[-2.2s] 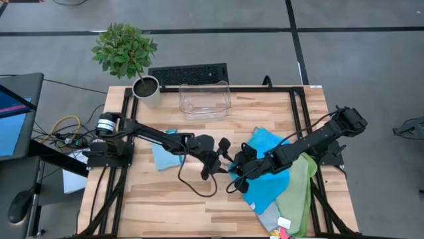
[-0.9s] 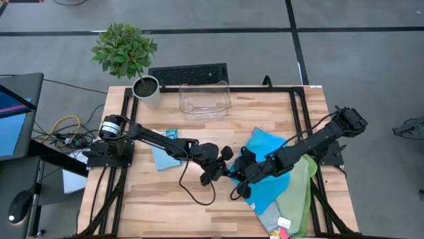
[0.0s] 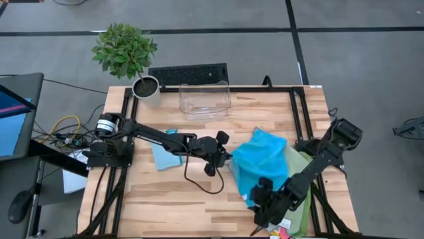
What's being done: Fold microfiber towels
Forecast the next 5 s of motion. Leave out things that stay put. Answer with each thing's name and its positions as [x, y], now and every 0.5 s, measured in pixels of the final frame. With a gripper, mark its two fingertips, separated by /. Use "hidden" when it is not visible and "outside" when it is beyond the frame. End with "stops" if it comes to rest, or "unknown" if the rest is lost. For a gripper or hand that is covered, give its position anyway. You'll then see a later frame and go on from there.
bright blue microfiber towel: [260, 166] [258, 165] [258, 164] [253, 162] [240, 158] [227, 153] [219, 140] [213, 128] [213, 132] [218, 137] [220, 114]
robot's left gripper: [232, 156]/[232, 157] [229, 158]/[229, 158] [228, 158]/[228, 158] [228, 158]/[228, 158] [228, 154]/[227, 154] [205, 142]/[205, 142] [187, 117]/[188, 117] [187, 109]/[187, 109] [187, 109]/[187, 109] [196, 111]/[196, 111] [190, 91]/[190, 91]
robot's right gripper: [247, 208]/[249, 199] [247, 212]/[249, 203] [247, 209]/[248, 201] [247, 207]/[249, 199] [247, 200]/[247, 199] [249, 162]/[249, 162] [248, 124]/[249, 124] [247, 134]/[247, 134] [244, 138]/[244, 137] [248, 132]/[248, 131] [256, 107]/[256, 106]

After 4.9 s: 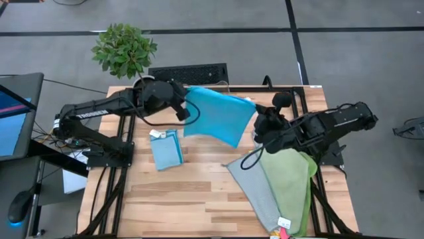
bright blue microfiber towel: [219, 115] [220, 131] [219, 149] [218, 158] stops
robot's left gripper: [189, 89]/[189, 89] [191, 129]/[191, 129] [185, 165]/[185, 165] [189, 151]/[189, 151] [194, 148]/[194, 148] [193, 147]/[193, 147] [192, 145]/[193, 145] [193, 143]/[195, 149] [196, 151]/[197, 158] [196, 163]/[197, 170] [194, 165]/[195, 172]
robot's right gripper: [256, 106]/[256, 105] [249, 144]/[249, 144] [251, 177]/[251, 176] [249, 162]/[249, 161] [250, 153]/[251, 152] [250, 151]/[251, 150] [250, 149]/[250, 148] [250, 150]/[251, 147] [241, 162]/[243, 155] [241, 187]/[241, 179] [237, 189]/[238, 181]

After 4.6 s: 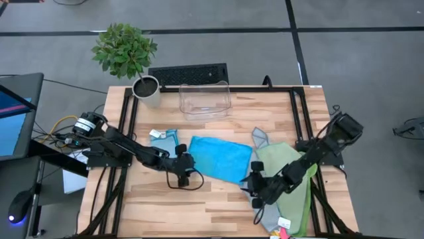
bright blue microfiber towel: [219, 159] [219, 161] [219, 162] [219, 162] [217, 161] [212, 160] [205, 161] [199, 163] [196, 164] stops
gray microfiber towel: [261, 179] [262, 179] [263, 179] [264, 179] [263, 177] [258, 176] [252, 175] [243, 174] [236, 174] stops
robot's left gripper: [196, 163]/[196, 170] [194, 165]/[195, 172] [197, 166]/[197, 173] [196, 167]/[196, 175] [196, 167]/[196, 174] [196, 167]/[196, 174] [193, 162]/[194, 169] [185, 159]/[187, 166] [182, 156]/[183, 163] [176, 151]/[178, 158] [176, 152]/[178, 159]
robot's right gripper: [240, 189]/[240, 181] [238, 189]/[239, 182] [241, 189]/[241, 182] [241, 187]/[242, 181] [237, 179]/[237, 177] [226, 172]/[226, 171] [216, 171]/[216, 170] [198, 175]/[198, 173] [186, 172]/[186, 171] [184, 167]/[184, 166] [183, 165]/[180, 158]

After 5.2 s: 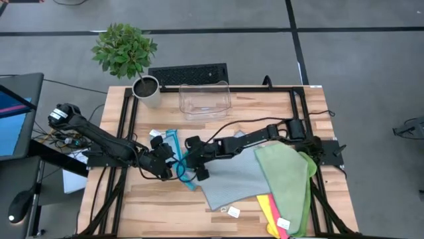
bright blue microfiber towel: [196, 166] [197, 165] [198, 165] [199, 165] [199, 165] [199, 166] [201, 166] [217, 169] stops
gray microfiber towel: [233, 173] [233, 173] [238, 168] [248, 166] [253, 165] stops
robot's left gripper: [176, 154]/[178, 161] [178, 152]/[180, 159] [179, 151]/[182, 158] [180, 151]/[183, 158] [180, 155]/[182, 161] [173, 161]/[176, 167] [173, 159]/[176, 166] [188, 166]/[190, 173] [195, 170]/[195, 178] [202, 170]/[202, 176] [199, 174]/[199, 176]
robot's right gripper: [186, 167]/[184, 159] [210, 181]/[208, 173] [229, 178]/[229, 178] [264, 166]/[266, 161] [217, 167]/[219, 157] [188, 175]/[187, 166] [198, 181]/[197, 173] [219, 182]/[217, 174] [209, 183]/[208, 175] [207, 184]/[207, 177] [204, 182]/[204, 175]

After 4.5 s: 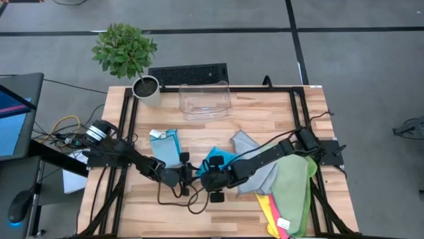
robot's left gripper: [202, 170]/[202, 176] [199, 174]/[199, 176] [199, 175]/[199, 176] [199, 177]/[199, 179] [197, 183]/[197, 184] [197, 181]/[195, 188] [198, 180]/[194, 187] [195, 183]/[195, 185] stops
robot's right gripper: [207, 184]/[207, 177] [204, 182]/[204, 175] [207, 183]/[208, 175] [211, 179]/[211, 179] [226, 189]/[226, 188] [234, 199]/[235, 196] [239, 204]/[240, 201] [234, 206]/[231, 197] [237, 207]/[227, 202] [232, 200]/[223, 195] [233, 198]/[223, 195]

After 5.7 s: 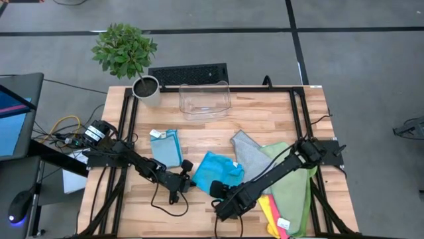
bright blue microfiber towel: [218, 176] [217, 173] [215, 168] [215, 163] [212, 172] [208, 199] [210, 177] [211, 168] stops
robot's left gripper: [194, 183]/[194, 183] [195, 180]/[195, 180] [197, 172]/[197, 172] [187, 148]/[187, 148] [179, 165]/[179, 165] [178, 179]/[178, 179] [185, 156]/[185, 156] [188, 144]/[188, 147] [192, 159]/[190, 166] [187, 161]/[186, 164] [185, 162]/[185, 163]
robot's right gripper: [232, 194]/[225, 191] [224, 185]/[224, 185] [233, 179]/[233, 179] [242, 164]/[242, 163] [243, 180]/[243, 179] [246, 194]/[246, 194] [245, 166]/[245, 166] [247, 158]/[249, 153] [226, 180]/[230, 171] [192, 187]/[192, 179] [185, 186]/[184, 178]

